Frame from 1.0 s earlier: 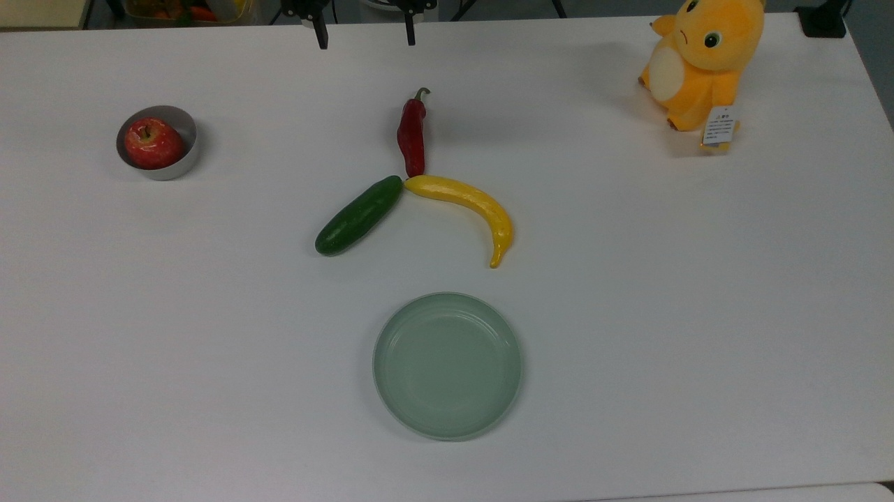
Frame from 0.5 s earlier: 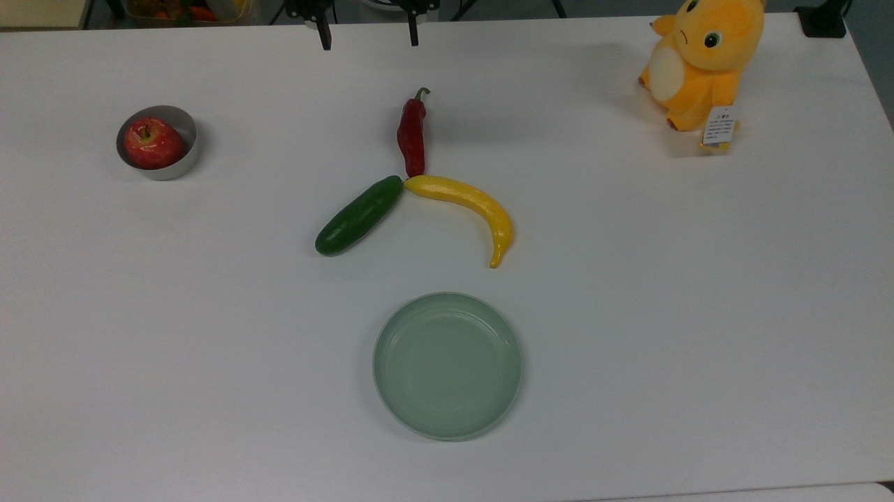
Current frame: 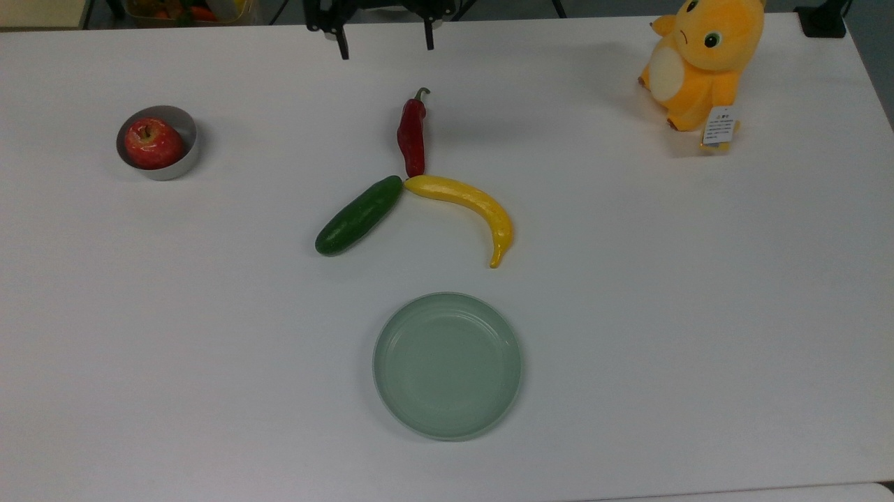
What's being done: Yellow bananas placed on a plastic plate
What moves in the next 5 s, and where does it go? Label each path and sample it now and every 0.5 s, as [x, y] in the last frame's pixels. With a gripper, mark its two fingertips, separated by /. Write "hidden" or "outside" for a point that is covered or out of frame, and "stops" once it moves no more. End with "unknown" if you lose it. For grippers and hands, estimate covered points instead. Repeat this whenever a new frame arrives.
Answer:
yellow banana: [474, 205] [474, 205] [474, 205] [474, 205] [474, 205] [473, 206] [469, 209] [473, 204] [484, 209] [478, 276] [462, 343]
red chili pepper: [412, 135] [412, 135] [412, 135] [412, 135] [412, 135] [412, 135] [419, 101] [422, 85] stops
gripper: [350, 55]/[426, 46] [373, 83]/[435, 52] [409, 117]/[458, 78] [431, 169]/[475, 132] [444, 209]/[485, 173] [454, 221]/[485, 193] [464, 215]/[476, 205] [466, 212]/[479, 202] [486, 204]/[504, 197] [475, 273]/[496, 270] [462, 343]/[483, 342]

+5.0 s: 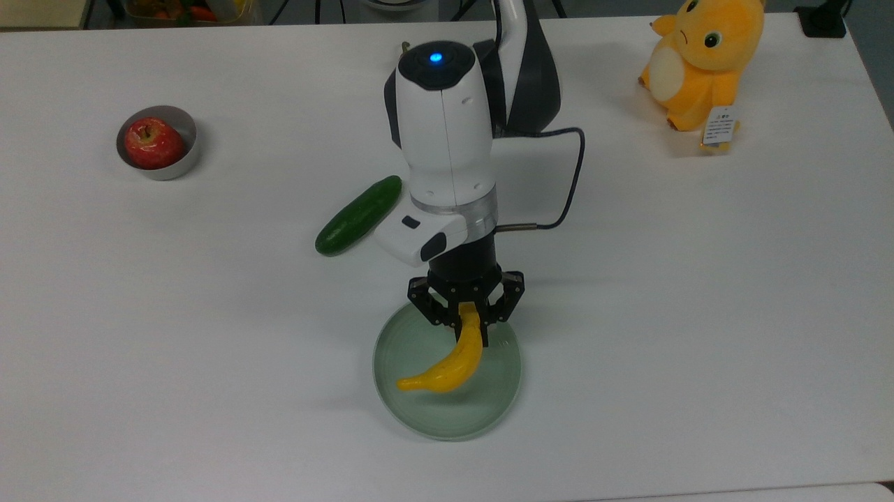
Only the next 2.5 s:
yellow banana: [462, 342] [463, 367] [482, 381] [481, 372] stops
gripper: [463, 338]/[484, 337] [454, 358]/[488, 358] [436, 353]/[505, 351] [406, 288]/[483, 287] [367, 134]/[449, 135] outside

